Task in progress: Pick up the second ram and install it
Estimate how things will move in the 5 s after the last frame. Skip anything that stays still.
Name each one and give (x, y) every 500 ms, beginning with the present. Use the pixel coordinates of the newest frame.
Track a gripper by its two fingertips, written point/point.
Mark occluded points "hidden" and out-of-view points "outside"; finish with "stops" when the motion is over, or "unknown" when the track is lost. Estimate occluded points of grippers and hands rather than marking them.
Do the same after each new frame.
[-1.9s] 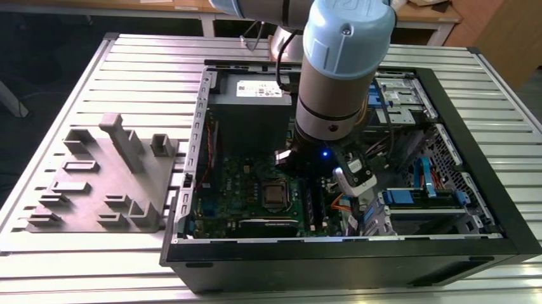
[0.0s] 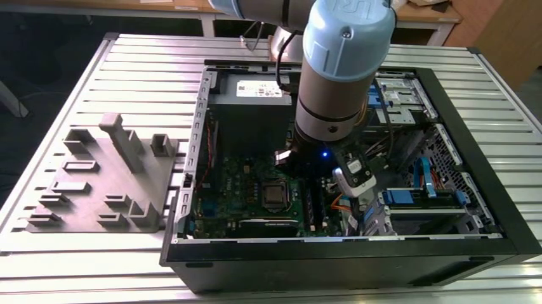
gripper: (310, 181)/(310, 181) (311, 181)/(308, 181) (312, 181)/(307, 182) (313, 178)/(309, 178) (315, 172)/(310, 172) (315, 172)/(310, 172) (312, 172)/(312, 172) stops

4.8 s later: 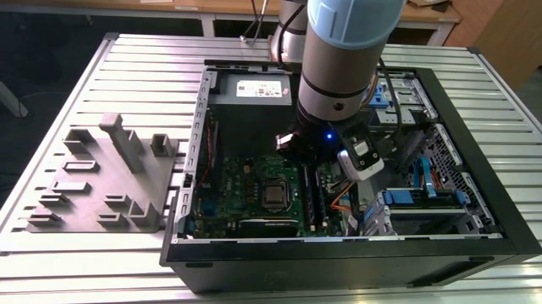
gripper: (312, 170)/(312, 170) (311, 166)/(311, 166) (311, 163)/(311, 163) (310, 160)/(310, 160) stops

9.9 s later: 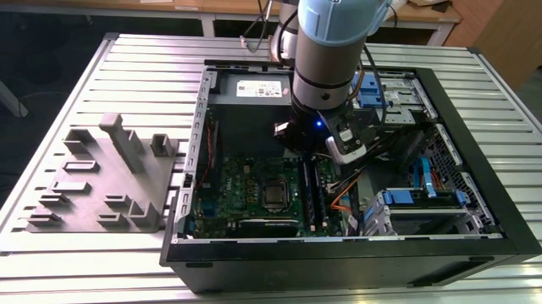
gripper: (308, 158)/(308, 158) (308, 155)/(308, 155) (308, 156)/(308, 156) (309, 159)/(309, 159) (309, 163)/(309, 163) (310, 168)/(310, 168) (311, 174)/(311, 174) (312, 180)/(312, 180) (313, 186)/(313, 186) (313, 192)/(313, 192) (314, 195)/(314, 195)

